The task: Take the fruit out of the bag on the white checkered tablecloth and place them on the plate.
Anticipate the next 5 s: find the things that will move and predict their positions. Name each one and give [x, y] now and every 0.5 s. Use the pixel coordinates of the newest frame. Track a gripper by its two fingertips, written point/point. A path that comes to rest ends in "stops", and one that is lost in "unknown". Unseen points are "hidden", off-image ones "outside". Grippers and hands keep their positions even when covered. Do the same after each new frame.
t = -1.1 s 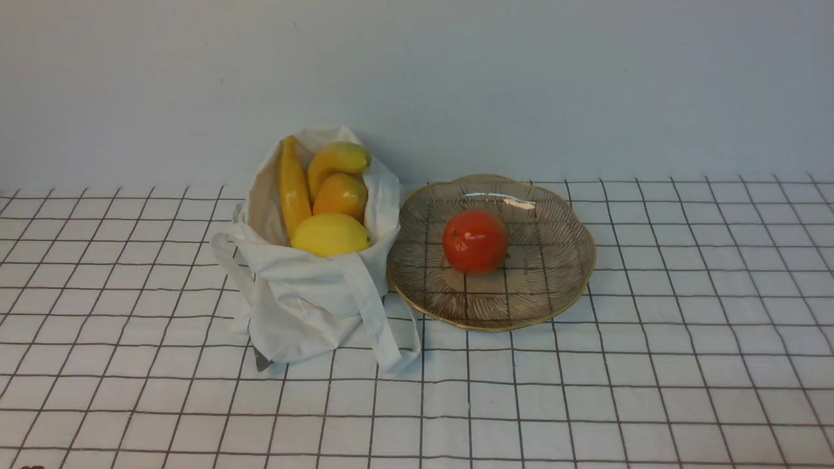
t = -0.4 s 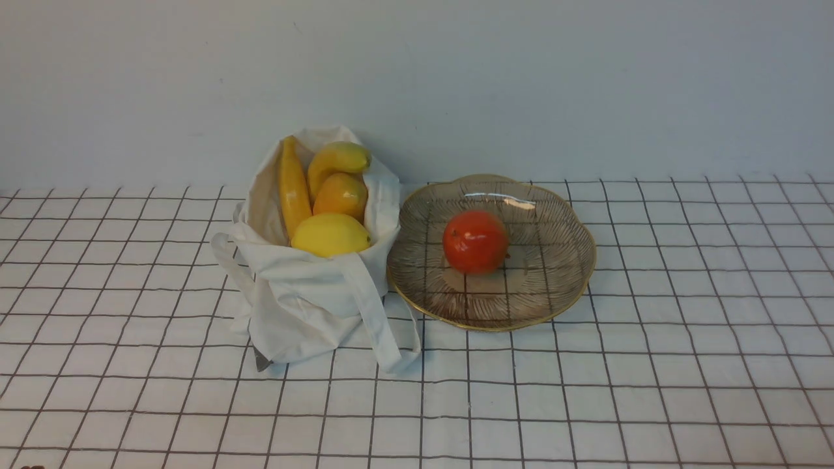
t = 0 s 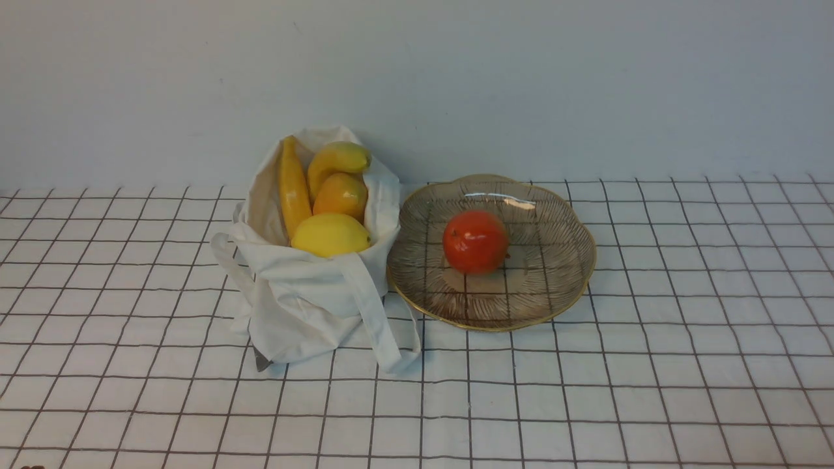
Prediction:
green-tipped yellow banana: [331, 176] [331, 176] [331, 176] [331, 176] [331, 176] [331, 176] [331, 176] [331, 176] [331, 176] [334, 169] [349, 125]
robot's left gripper: outside outside outside [51, 412]/[51, 412] [193, 415]/[193, 415] [258, 272]/[258, 272] [334, 171]/[361, 174] [338, 137]/[398, 144] [349, 147]/[394, 153] [343, 142]/[368, 149] [327, 121]/[352, 129]

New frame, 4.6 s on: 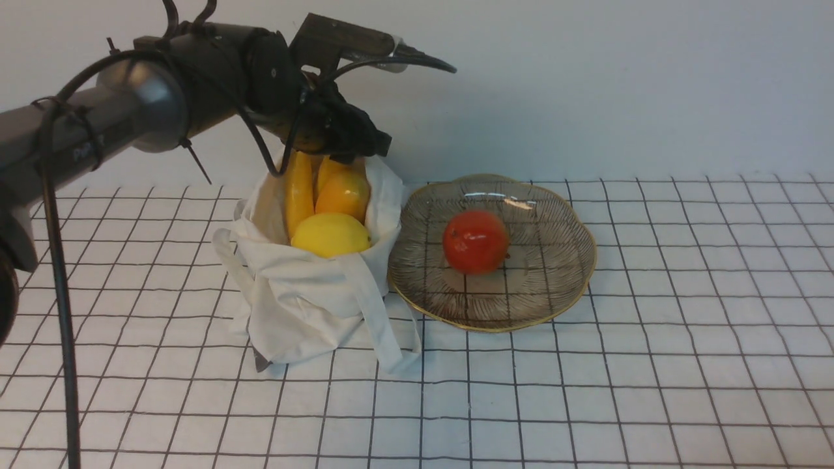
green-tipped yellow banana: [335, 167] [354, 110] [373, 53] [432, 136] [492, 220] [516, 253] stops
robot's left gripper: [337, 141]/[361, 149] [318, 80]/[343, 88] outside [487, 156]/[512, 159] [484, 154]/[540, 151] [371, 92]/[373, 92] [166, 42]/[166, 42] [81, 301]/[81, 301] [106, 397]/[106, 397] [78, 433]/[78, 433] outside

